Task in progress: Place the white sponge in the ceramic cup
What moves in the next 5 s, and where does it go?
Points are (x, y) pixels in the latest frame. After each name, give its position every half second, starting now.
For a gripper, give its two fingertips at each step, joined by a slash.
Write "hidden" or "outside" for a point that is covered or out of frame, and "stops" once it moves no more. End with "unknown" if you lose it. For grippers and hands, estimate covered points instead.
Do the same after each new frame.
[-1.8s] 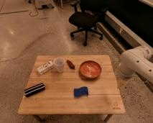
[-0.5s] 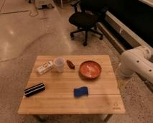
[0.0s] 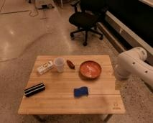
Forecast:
robot's right gripper: (114, 88)/(110, 74) (102, 92)/(97, 79) (93, 97)/(88, 83) (88, 99)/(82, 86) (84, 100)/(77, 87) (78, 102)/(71, 90) (74, 101)/(67, 90) (70, 101)/(62, 90) (69, 99)/(61, 89) (68, 99)/(60, 89) (68, 98)/(60, 88)

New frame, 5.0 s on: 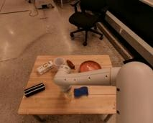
blue sponge: (81, 92) (81, 92) (81, 92) (81, 92) (82, 92) (82, 92) (82, 92) (81, 90) (80, 86) (78, 82) (77, 78)
robot's right gripper: (68, 98)/(60, 88) (68, 97)/(61, 88) (68, 96)/(61, 88) (70, 96)/(61, 86) (70, 96)/(60, 85) (71, 96)/(61, 84) (78, 98)/(69, 86) (81, 100)/(72, 87) (80, 98)/(74, 90) (79, 94)/(76, 89) (78, 87)/(77, 86)

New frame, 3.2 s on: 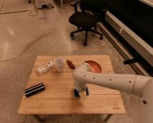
blue sponge: (82, 92) (80, 88) (79, 84) (78, 80) (77, 76) (76, 72) (74, 68) (73, 64) (72, 60) (71, 56) (70, 52)
robot's right gripper: (80, 99)/(71, 86) (81, 100)/(72, 88) (79, 95)/(75, 90) (79, 92)/(76, 88) (78, 86)/(77, 84) (79, 79)/(78, 77) (77, 71)/(76, 69) (74, 63)/(73, 61) (72, 57)/(71, 56) (70, 54)/(69, 53) (70, 55)/(66, 51)

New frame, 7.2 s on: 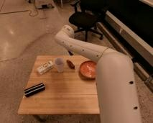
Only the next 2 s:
blue sponge: (71, 51) (71, 51) (67, 53) (62, 56) (59, 57)
robot's right gripper: (70, 52)/(69, 50) (70, 51)/(69, 50) (71, 51)/(69, 50) (62, 55)/(60, 53) (59, 59)/(54, 56)

